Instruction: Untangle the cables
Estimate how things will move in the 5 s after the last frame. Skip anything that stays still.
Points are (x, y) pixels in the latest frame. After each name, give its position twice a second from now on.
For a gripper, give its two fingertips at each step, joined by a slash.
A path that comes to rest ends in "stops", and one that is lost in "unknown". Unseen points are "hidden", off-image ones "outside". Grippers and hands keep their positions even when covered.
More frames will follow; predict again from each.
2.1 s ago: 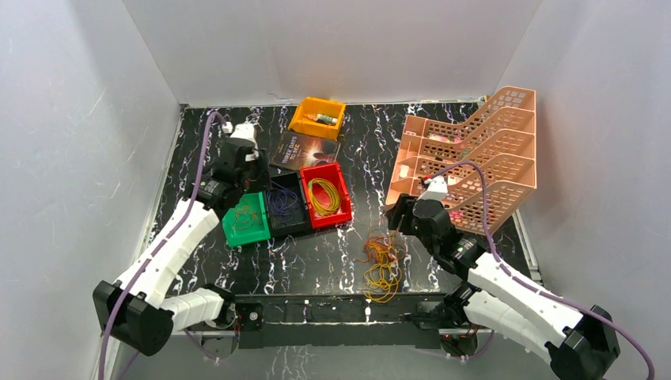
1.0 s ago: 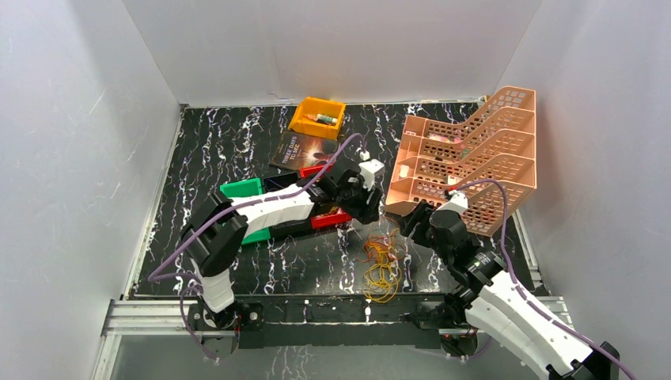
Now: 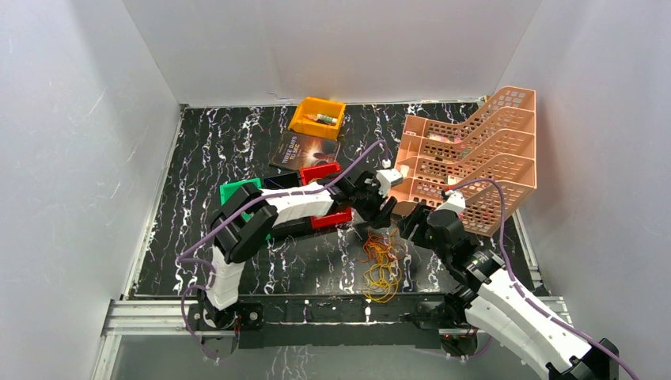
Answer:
orange cable: (380, 249) (380, 248) (379, 246) (373, 235) (375, 235) (378, 222) (382, 188) (366, 175) (351, 161) (330, 146) (300, 151)
orange cable: (376, 250) (376, 250) (376, 249) (369, 242) (370, 242) (369, 243) (364, 245) stops
robot's left gripper: (382, 214)/(390, 225) (384, 224)/(386, 227) (384, 222)/(384, 222) (385, 206)/(385, 206) (384, 205)/(384, 205) (388, 190)/(388, 190) (389, 149)/(389, 149) (376, 124)/(376, 124) (351, 100)/(351, 100) (315, 81)/(315, 81) (284, 79)/(284, 79)
robot's right gripper: (400, 222)/(419, 228) (400, 222)/(419, 228) (399, 220)/(417, 226) (385, 213)/(403, 215) (373, 211)/(388, 213) (365, 213)/(379, 215) (366, 225)/(380, 227) (369, 231)/(383, 234) stops

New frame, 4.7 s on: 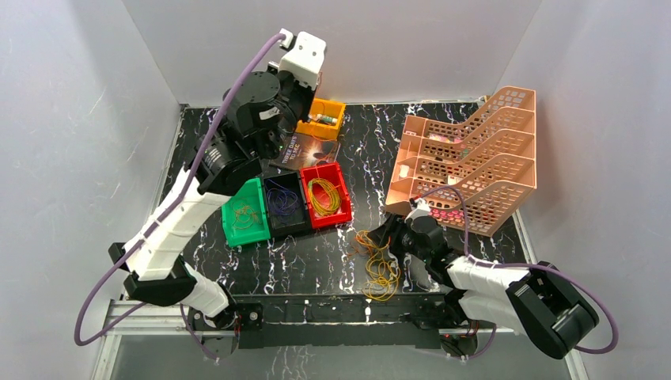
orange cable: (309, 136) (293, 163) (274, 157) (255, 160) (243, 181) (245, 199) (242, 199) (237, 193) (226, 176) (228, 163) (232, 160)
robot's left gripper: (306, 77)/(306, 77) (280, 83)/(280, 83) (231, 78)/(231, 78) (212, 72)/(212, 72) (200, 88)/(200, 88) (205, 131)/(205, 131) (196, 152)/(196, 152) (173, 148)/(173, 148) (169, 110)/(169, 110) (180, 91)/(180, 91) (189, 82)/(189, 82)

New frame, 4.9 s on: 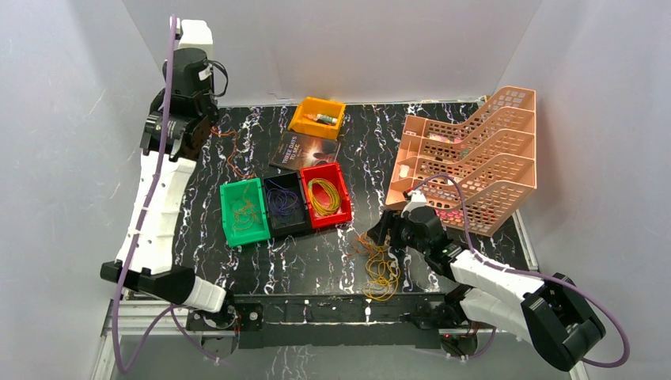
orange cable: (231, 153) (236, 177) (240, 198) (242, 203) (244, 207) (245, 209) (245, 212) (245, 212) (245, 212) (245, 212) hidden
robot's left gripper: (188, 83)/(188, 83) (190, 125)/(190, 125) (199, 157)/(199, 157) (215, 178)/(215, 178) (230, 191)/(230, 191) (240, 198)/(240, 198) (240, 209)/(240, 209) (231, 199)/(240, 199) (234, 188)/(245, 188) (236, 184)/(247, 183) (285, 187)/(294, 188)
robot's right gripper: (369, 231)/(388, 231) (367, 234)/(386, 234) (366, 235)/(385, 234) (365, 235)/(384, 234) (365, 235)/(384, 234) (365, 235)/(384, 234) (365, 235)/(384, 234) (365, 234)/(384, 234) (365, 234)/(384, 234) (371, 226)/(390, 226) (378, 213)/(399, 213)

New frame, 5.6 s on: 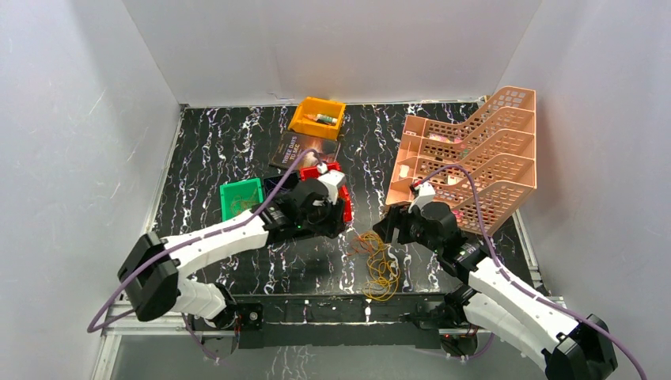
orange cable: (364, 245) (364, 245) (364, 245) (364, 245) (363, 244) (362, 240) (356, 230) (344, 204) (326, 165) (321, 158) (296, 153)
robot's left gripper: (335, 222)/(344, 227) (345, 236)/(355, 243) (350, 238)/(360, 245) (352, 242)/(359, 246) (354, 244)/(354, 244) (351, 238)/(351, 238) (343, 227)/(343, 227) (331, 194)/(331, 194) (316, 163)/(316, 163) (306, 145)/(306, 145) (274, 144)/(274, 144)
robot's right gripper: (374, 226)/(394, 222) (374, 228)/(394, 225) (374, 229)/(394, 225) (373, 228)/(393, 225) (373, 229)/(393, 225) (369, 233)/(388, 230) (370, 237)/(388, 236) (376, 234)/(391, 235) (375, 232)/(390, 233) (375, 232)/(390, 233) (373, 220)/(392, 219)

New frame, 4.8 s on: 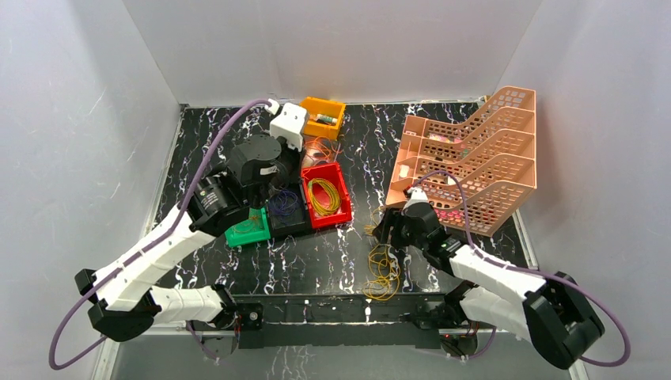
orange cable: (318, 154) (276, 165) (258, 188) (248, 207) (246, 213) stops
robot's left gripper: (304, 148)/(304, 148) (264, 156)/(264, 156) (236, 189)/(236, 189) (230, 204)/(230, 204) (235, 200)/(235, 200) (237, 207)/(237, 207) (238, 212)/(238, 212) (229, 198)/(239, 197) (232, 179)/(244, 178) (265, 180)/(277, 179) (268, 183)/(279, 182)
robot's right gripper: (374, 231)/(391, 231) (374, 216)/(394, 215) (373, 216)/(397, 215) (374, 218)/(399, 216) (374, 219)/(399, 217) (374, 219)/(399, 217) (374, 219)/(399, 217) (374, 219)/(399, 217) (381, 216)/(407, 218) (382, 225)/(399, 226) (378, 214)/(389, 213)

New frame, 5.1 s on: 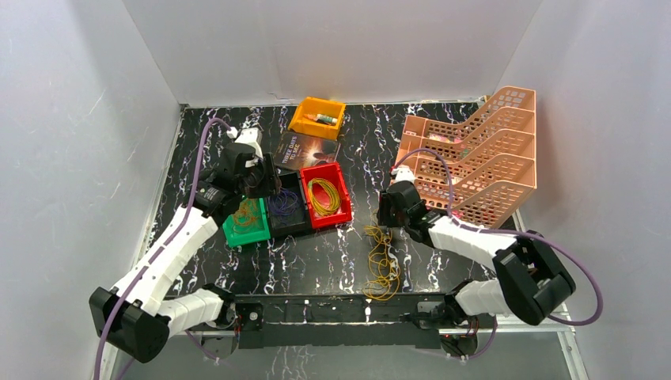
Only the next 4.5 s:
yellow cable: (383, 265) (383, 265) (382, 263) (382, 260) (383, 256) (383, 250) (384, 244) (383, 242) (378, 242) (375, 245)
robot's left gripper: (268, 183)/(279, 182) (265, 183)/(278, 182) (263, 182)/(277, 181) (266, 181)/(279, 180) (269, 178)/(283, 178) (276, 178)/(292, 178) (279, 175)/(299, 176) (330, 184)/(346, 191) (345, 182)/(358, 194) (357, 188)/(367, 198)
robot's right gripper: (378, 214)/(390, 213) (383, 213)/(386, 213) (383, 204)/(383, 204) (385, 202)/(385, 202) (394, 197)/(394, 197) (390, 185)/(390, 185) (397, 175)/(397, 175) (387, 175)/(387, 175) (373, 187)/(373, 187) (367, 191)/(367, 191)

